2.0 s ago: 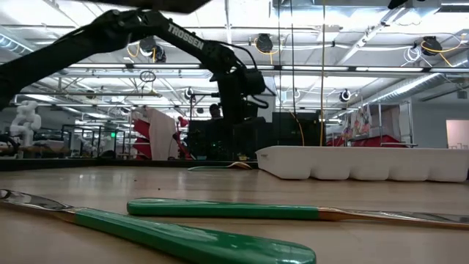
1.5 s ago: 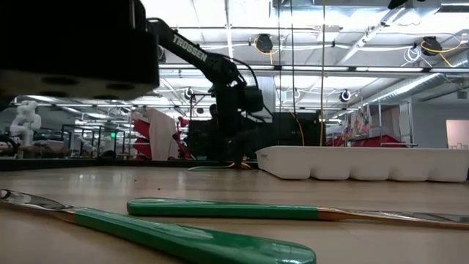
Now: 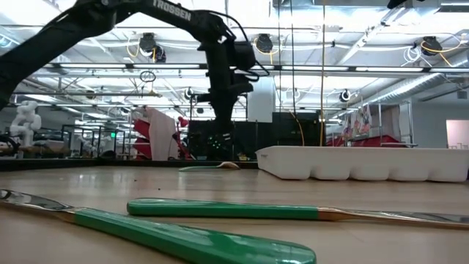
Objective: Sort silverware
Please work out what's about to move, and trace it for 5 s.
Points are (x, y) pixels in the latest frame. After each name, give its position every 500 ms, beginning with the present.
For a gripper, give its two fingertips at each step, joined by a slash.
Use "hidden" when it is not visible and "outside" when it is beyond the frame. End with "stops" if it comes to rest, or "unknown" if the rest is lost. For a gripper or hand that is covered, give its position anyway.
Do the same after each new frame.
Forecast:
green-handled spoon: (210, 166) (210, 166) (212, 166) (211, 163) (214, 135) (225, 75) (226, 34) (220, 27) (223, 37) (222, 36) (225, 32)
robot's left gripper: (227, 124)/(227, 124) (216, 154)/(224, 155) (220, 165)/(229, 165) (222, 165)/(222, 165) (222, 139)/(222, 139) (243, 56)/(243, 56) (234, 20)/(234, 20) (232, 13)/(232, 13) (235, 26)/(235, 26) (235, 28)/(235, 28) (238, 24)/(238, 24)
robot's right gripper: outside/(386, 8) outside/(386, 9) outside/(386, 9) outside/(387, 7) outside/(387, 7) outside/(376, 3) outside outside outside/(273, 5) outside/(270, 12) outside/(262, 13)

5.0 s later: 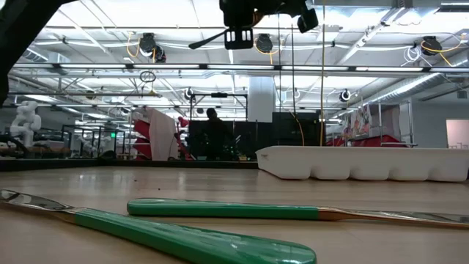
green-handled spoon: (225, 32) (225, 32) (226, 31) (227, 30) (229, 28) (233, 24) (267, 43) (320, 91) (328, 121) (319, 130) (311, 139)
robot's left gripper: (238, 24)/(238, 24) (238, 23)/(238, 23) (238, 23)/(238, 23) (238, 24)/(238, 24) (238, 24)/(238, 24) (244, 30)/(245, 33) (259, 25)/(262, 36) outside outside outside outside
robot's right gripper: outside/(262, 13) (260, 7)/(261, 11) (258, 6)/(260, 10) (259, 11)/(263, 20) (255, 19)/(258, 26) (258, 26)/(258, 26) (273, 32)/(273, 32) (329, 80)/(329, 80) (322, 101)/(322, 101) (311, 107)/(311, 107) (302, 123)/(302, 123)

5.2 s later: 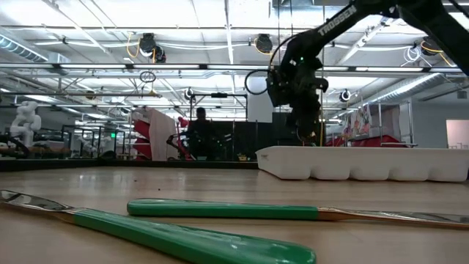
green-handled knife: (304, 213) (304, 213) (304, 213) (304, 213) (304, 213) (304, 213) (304, 213) (309, 210) (350, 199) (371, 197) (371, 198)
robot's right gripper: (302, 135)/(302, 135) (298, 150)/(297, 152) (283, 118)/(280, 120) outside/(292, 6) outside (344, 66)/(313, 90) (251, 153)/(238, 163) outside/(282, 258) (305, 247)/(305, 247) (349, 132)/(348, 132) (384, 136)/(359, 140)

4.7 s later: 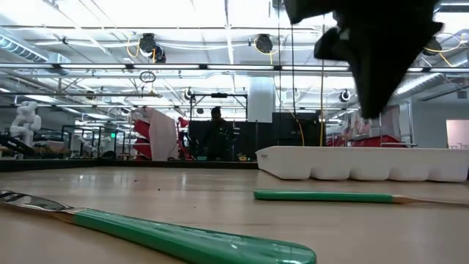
green-handled knife: (371, 198) (371, 198) (370, 198) (365, 171) (356, 105) (351, 71) (320, 83) (298, 108) (297, 129) (292, 138) (292, 143)
robot's right gripper: (367, 116)/(367, 116) (374, 173)/(342, 171) (363, 247)/(341, 232) (354, 252)/(353, 251) (335, 128)/(335, 128) (342, 67)/(342, 67) (318, 78)/(318, 78) (296, 113)/(296, 113) (289, 136)/(289, 136) (285, 149)/(285, 149) (284, 159)/(284, 159)

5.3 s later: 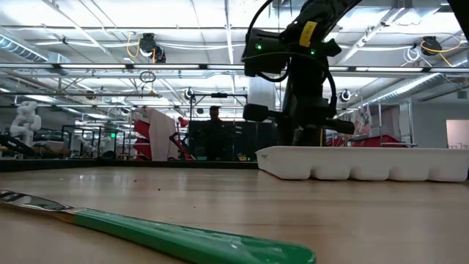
green-handled knife: (150, 231) (150, 231) (150, 231) (150, 231) (150, 231) (150, 231) (150, 231) (150, 231) (155, 229) (167, 228) (266, 208)
robot's right gripper: (286, 168)/(286, 168) (288, 169)/(281, 168) (286, 155)/(269, 150) (250, 63)/(243, 60) outside (64, 48)/(110, 78) (97, 118)/(138, 130) (69, 199)/(124, 194) outside outside (290, 221)/(290, 221)

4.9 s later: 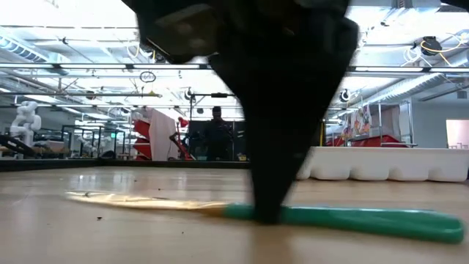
green-handled knife: (265, 213) (273, 185) (265, 192) (265, 192) (265, 192) (265, 191) (271, 144) (262, 115) (252, 100) (272, 77) (300, 54)
robot's right gripper: (270, 228)/(270, 228) (296, 184)/(296, 184) (257, 125)/(257, 125) (261, 174)/(266, 172) (253, 234)/(267, 223) (267, 242)/(268, 242) (254, 154)/(254, 154) (255, 111)/(255, 111) (252, 102)/(252, 102) (258, 89)/(258, 89) (301, 50)/(301, 50)

